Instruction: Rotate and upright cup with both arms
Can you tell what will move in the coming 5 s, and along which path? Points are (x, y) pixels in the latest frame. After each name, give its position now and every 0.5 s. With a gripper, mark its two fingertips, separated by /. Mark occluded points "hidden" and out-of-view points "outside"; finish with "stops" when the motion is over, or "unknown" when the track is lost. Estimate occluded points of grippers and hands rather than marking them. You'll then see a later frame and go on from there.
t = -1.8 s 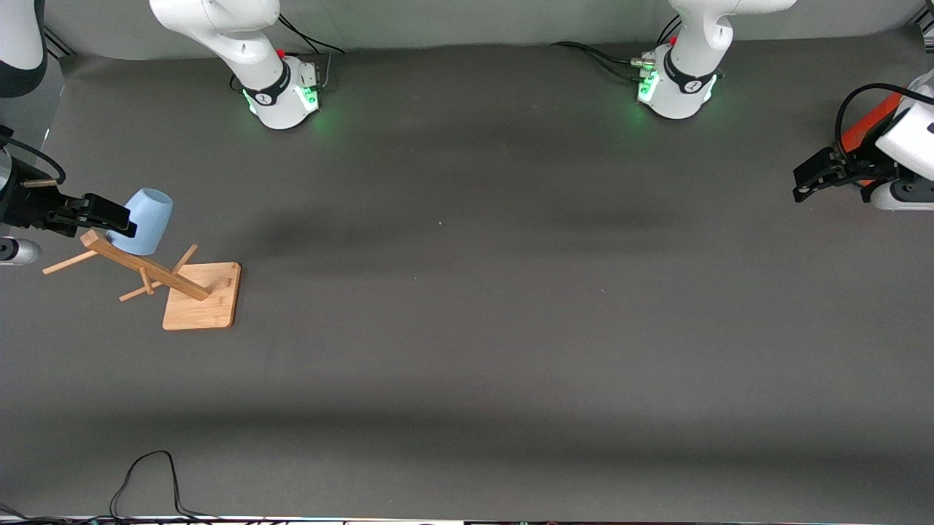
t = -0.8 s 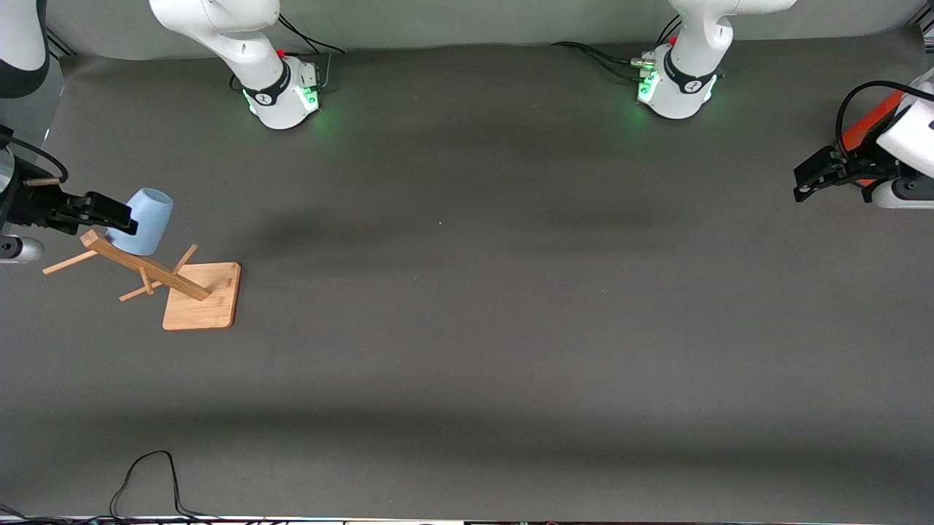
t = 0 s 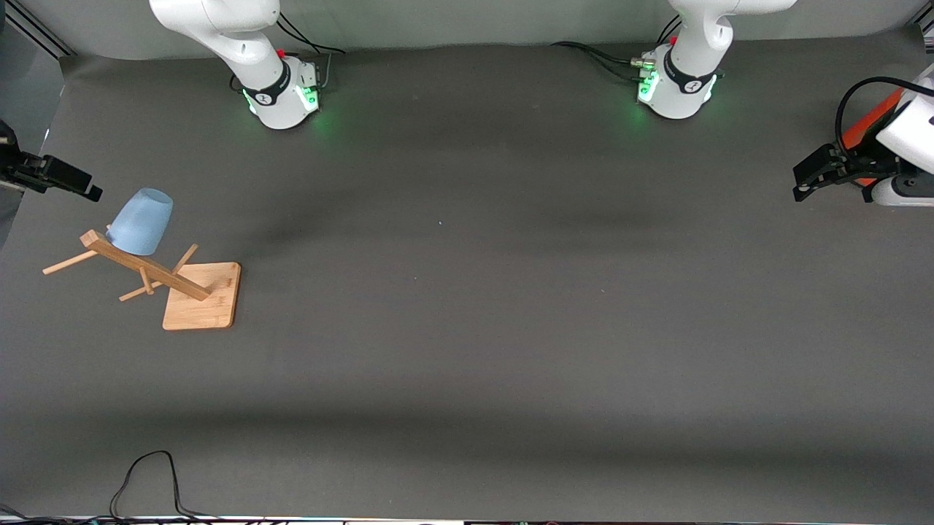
light blue cup: (142, 222) (142, 222) (142, 222) (142, 222) (143, 223) (144, 225) (142, 209) (152, 190) (226, 169) (350, 169) (434, 192)
robot's right gripper: (49, 188)/(97, 197) (65, 175)/(92, 211) (99, 191)/(126, 224) (116, 205)/(143, 233) (129, 216)/(156, 242) (135, 220)/(158, 242) (132, 212)/(155, 234) (140, 185)/(163, 209) (211, 162)/(231, 190) (342, 154)/(354, 186) (447, 178)/(452, 210)

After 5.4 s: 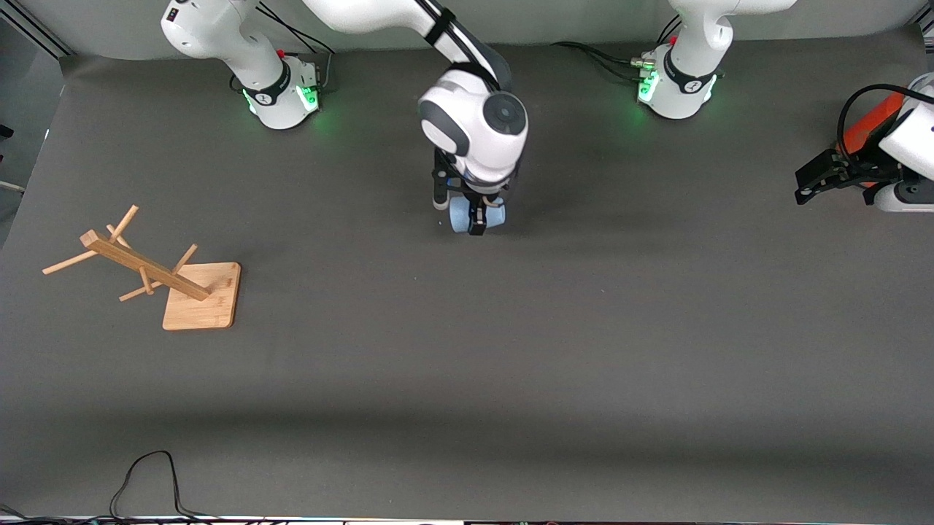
light blue cup: (477, 213) (485, 224) stops
robot's left gripper: (800, 199)/(864, 199) (800, 199)/(863, 199) (797, 198)/(860, 199) (797, 198)/(860, 199) (796, 196)/(859, 197) (793, 193)/(856, 192) (762, 186)/(824, 179) (638, 164)/(696, 153) (525, 158)/(576, 147) (477, 205)/(519, 192) (455, 221)/(490, 211)
robot's right gripper: (471, 199)/(471, 230) (483, 215)/(481, 243) (484, 218)/(481, 248) (486, 217)/(484, 250) (481, 188)/(479, 225) (415, 157)/(423, 202) (278, 160)/(303, 206) (146, 170)/(188, 202) (91, 195)/(141, 210) (66, 226)/(122, 226) (63, 233)/(120, 232)

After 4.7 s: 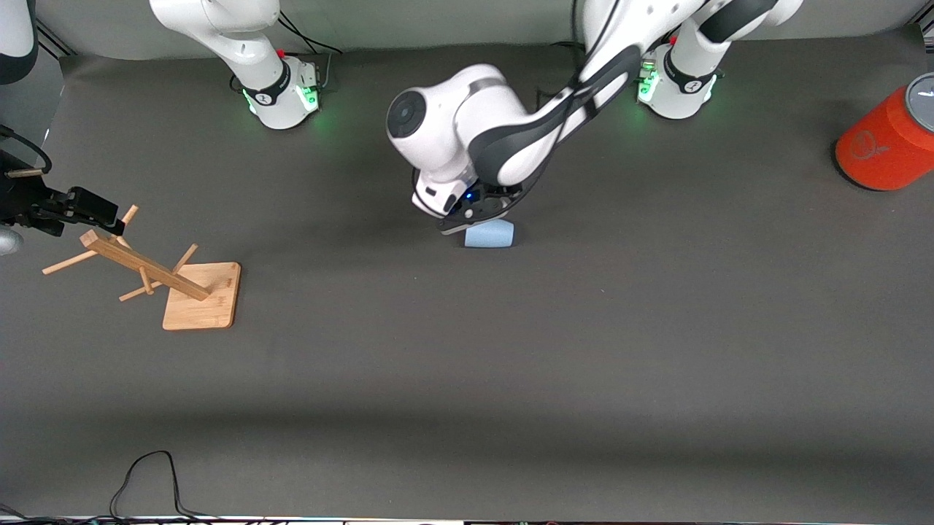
light blue cup: (489, 230) (489, 230) (491, 232) (486, 233) (488, 237) (507, 244) (532, 250) (492, 213) stops
robot's left gripper: (473, 213)/(512, 200) (454, 221)/(487, 210) (469, 229)/(491, 221) (486, 227)/(495, 224) (495, 229)/(496, 228) (533, 239)/(536, 239) (556, 247)/(558, 246) (501, 209)/(503, 208) (504, 209)/(506, 208) (499, 214)/(522, 202) (551, 231)/(592, 211)

